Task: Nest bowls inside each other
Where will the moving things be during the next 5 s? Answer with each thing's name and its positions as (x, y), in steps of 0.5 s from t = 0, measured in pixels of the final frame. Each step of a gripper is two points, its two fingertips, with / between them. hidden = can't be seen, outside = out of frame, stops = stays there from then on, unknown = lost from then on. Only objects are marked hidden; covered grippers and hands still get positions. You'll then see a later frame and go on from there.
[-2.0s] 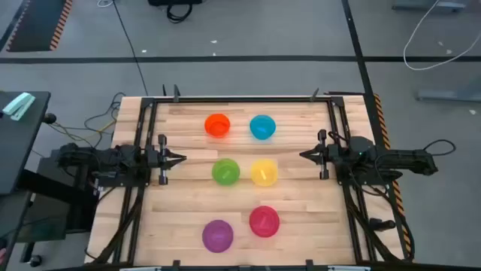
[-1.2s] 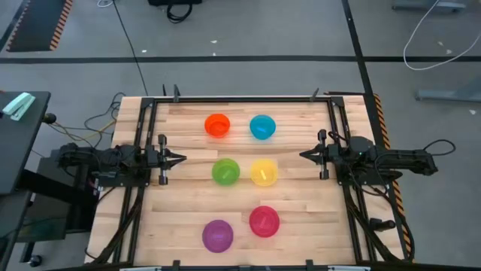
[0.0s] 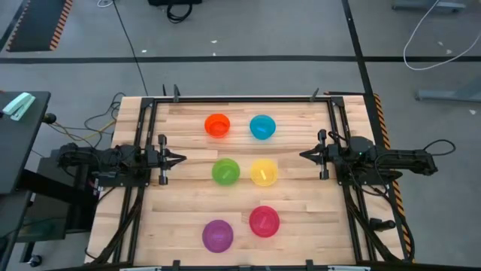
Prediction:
robot's left gripper: (186, 157)/(186, 158) (186, 157)/(186, 158) (186, 157)/(186, 158) (185, 155)/(185, 156) (183, 141)/(183, 142) (173, 126)/(174, 127) (181, 132)/(182, 134) (183, 134)/(185, 137) stops
robot's right gripper: (299, 155)/(299, 154) (299, 155)/(299, 154) (299, 155)/(299, 154) (300, 153)/(300, 153) (304, 133)/(304, 133) (289, 119)/(291, 117) (271, 117)/(276, 113) (273, 125)/(278, 121) (272, 128)/(276, 125) (271, 126)/(272, 125) (271, 122)/(271, 122)

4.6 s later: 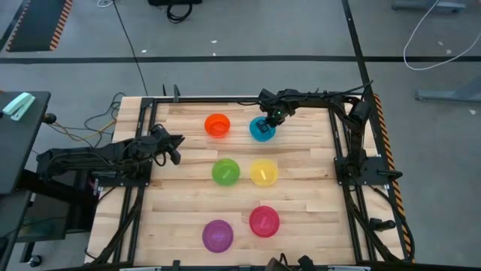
blue bowl: (262, 129) (263, 135) (263, 147) (262, 171) stops
robot's left gripper: (183, 136)/(185, 138) (183, 137)/(184, 138) (183, 137)/(184, 138) (182, 137)/(184, 138) (182, 138)/(183, 139) (182, 138)/(183, 139) (187, 135)/(188, 136) (197, 119)/(198, 121) (201, 116)/(203, 118) (209, 118)/(212, 121) (207, 115)/(211, 118)
robot's right gripper: (271, 126)/(272, 125) (271, 120)/(271, 120) (271, 144)/(271, 143) (270, 161)/(270, 161) (271, 162)/(271, 162) (269, 164)/(272, 162) (269, 157)/(273, 153) (270, 146)/(274, 142) (273, 141)/(276, 137) stops

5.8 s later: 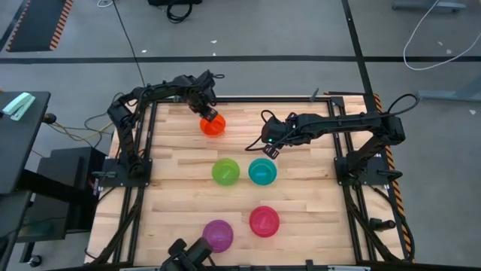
orange bowl: (213, 124) (212, 124) (211, 125) (210, 132) (216, 144) (225, 158) (232, 165) (234, 165) (226, 169) stops
robot's left gripper: (203, 114)/(207, 117) (201, 119)/(205, 122) (203, 121)/(204, 121) (202, 125)/(202, 125) (208, 133)/(208, 133) (219, 153)/(219, 153) (224, 157)/(224, 157) (227, 158)/(227, 158) (218, 161)/(218, 161) (217, 163)/(217, 163) (219, 164)/(220, 165)
robot's right gripper: (274, 138)/(277, 133) (274, 138)/(277, 133) (274, 138)/(277, 133) (274, 138)/(277, 133) (280, 145)/(283, 140) (285, 149)/(287, 144) (292, 148)/(295, 143) (292, 150)/(295, 145) (292, 154)/(294, 149) (291, 159)/(293, 154) (291, 162)/(293, 157)

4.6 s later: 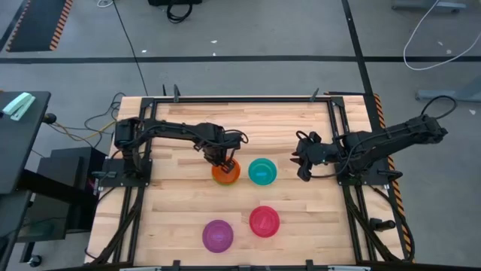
robot's left gripper: (217, 163)/(217, 163) (218, 164)/(220, 165) (217, 163)/(220, 166) (213, 166)/(217, 169) (211, 183)/(214, 186) (210, 186)/(212, 189) (210, 190)/(213, 193) (209, 193)/(211, 196) (208, 215)/(210, 219) stops
robot's right gripper: (291, 160)/(293, 155) (291, 162)/(293, 157) (291, 162)/(293, 157) (291, 162)/(293, 157) (291, 165)/(293, 160) (292, 167)/(293, 162) (292, 170)/(293, 165) (293, 172)/(294, 168) stops

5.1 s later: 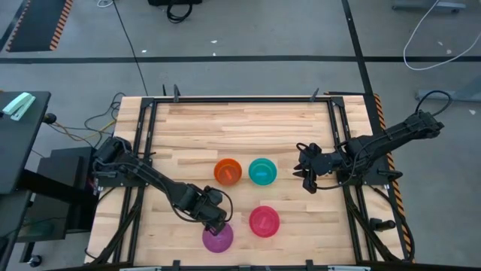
purple bowl: (217, 236) (217, 236) (217, 236) (218, 232) (219, 227) (220, 216) (225, 190) (228, 165) (225, 169) stops
robot's left gripper: (209, 216)/(212, 220) (208, 222)/(212, 226) (209, 223)/(212, 227) (212, 221)/(213, 222) (214, 215)/(214, 215) (215, 206)/(215, 206) (220, 179)/(220, 179) (220, 158)/(220, 158) (217, 162)/(217, 162) (219, 163)/(221, 165) (219, 163)/(222, 166)

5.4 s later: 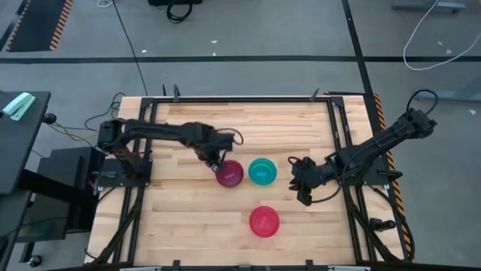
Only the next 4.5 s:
pink bowl: (264, 221) (263, 222) (262, 222) (262, 223) (262, 223) (262, 223) (264, 223) (269, 221) (268, 211) (261, 180)
robot's left gripper: (209, 159)/(212, 162) (206, 183)/(209, 187) (204, 193)/(206, 197) (203, 194)/(206, 199) (204, 194)/(206, 198) (205, 194)/(207, 199) (205, 195)/(208, 199) (205, 194)/(208, 199) (206, 192)/(208, 197) (204, 188)/(207, 192)
robot's right gripper: (290, 189)/(291, 184) (280, 203)/(281, 198) (277, 211)/(278, 206) (276, 213)/(277, 208) (273, 215)/(275, 210) (272, 216)/(273, 211) (272, 215)/(273, 210) (270, 208)/(271, 207) (270, 201)/(270, 201) (263, 168)/(263, 168)

